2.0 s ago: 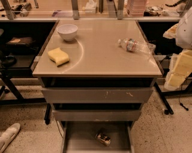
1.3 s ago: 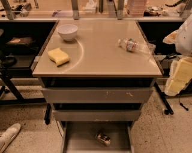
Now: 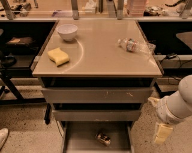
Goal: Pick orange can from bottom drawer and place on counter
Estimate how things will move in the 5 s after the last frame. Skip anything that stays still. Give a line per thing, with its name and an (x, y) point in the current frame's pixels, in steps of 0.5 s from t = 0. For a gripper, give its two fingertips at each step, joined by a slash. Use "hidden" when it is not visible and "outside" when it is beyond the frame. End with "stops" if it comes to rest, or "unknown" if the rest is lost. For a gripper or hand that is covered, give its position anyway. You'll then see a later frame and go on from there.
robot gripper: (148, 99)/(155, 143) (146, 103)/(153, 145) (139, 115)/(143, 152) (133, 121)/(137, 152) (131, 124)/(134, 152) (130, 125)/(133, 152) (129, 125)/(131, 152) (128, 124)/(126, 152) (126, 126)/(123, 152) (120, 129)/(119, 152) (115, 131)/(114, 152)

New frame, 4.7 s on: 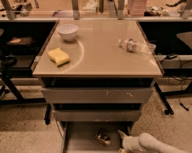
orange can: (103, 139) (103, 139) (103, 139) (103, 139) (101, 139) stops
robot gripper: (118, 131)/(117, 152) (113, 131)/(112, 152) (108, 132)/(107, 152) (105, 132)/(103, 152) (104, 132)/(101, 152) (104, 132)/(99, 152) (106, 131)/(100, 152) (108, 131)/(101, 152) (107, 132)/(98, 152) (106, 132)/(94, 152) (105, 132)/(90, 152)

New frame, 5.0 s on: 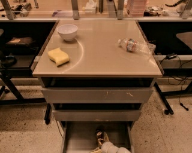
orange can: (101, 139) (99, 140) (98, 140) (98, 140) (100, 138) (104, 136) (110, 135) (114, 135) (115, 134) (114, 134) (110, 134)
robot gripper: (105, 132)/(90, 152) (102, 134)/(91, 150) (100, 135)/(92, 147) (99, 135)/(94, 144) (102, 133)/(97, 142) (106, 131)/(101, 140) (112, 130)/(108, 140) (115, 129)/(113, 141) (115, 129)/(114, 141) (115, 128)/(113, 141) (110, 127)/(111, 140)

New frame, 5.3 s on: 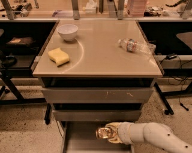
orange can: (106, 133) (106, 123) (113, 108) (115, 108) (112, 100) (107, 87) (102, 74) (99, 65) (97, 56) (96, 50) (98, 50)
robot gripper: (106, 125)/(108, 140) (106, 114)/(109, 130) (112, 99)/(117, 117) (113, 99)/(118, 117) (110, 90)/(115, 108) (105, 77)/(111, 94) (99, 63)/(107, 80) (98, 55)/(103, 71) (96, 47)/(99, 61) (96, 41)/(97, 55) (99, 42)/(99, 55)

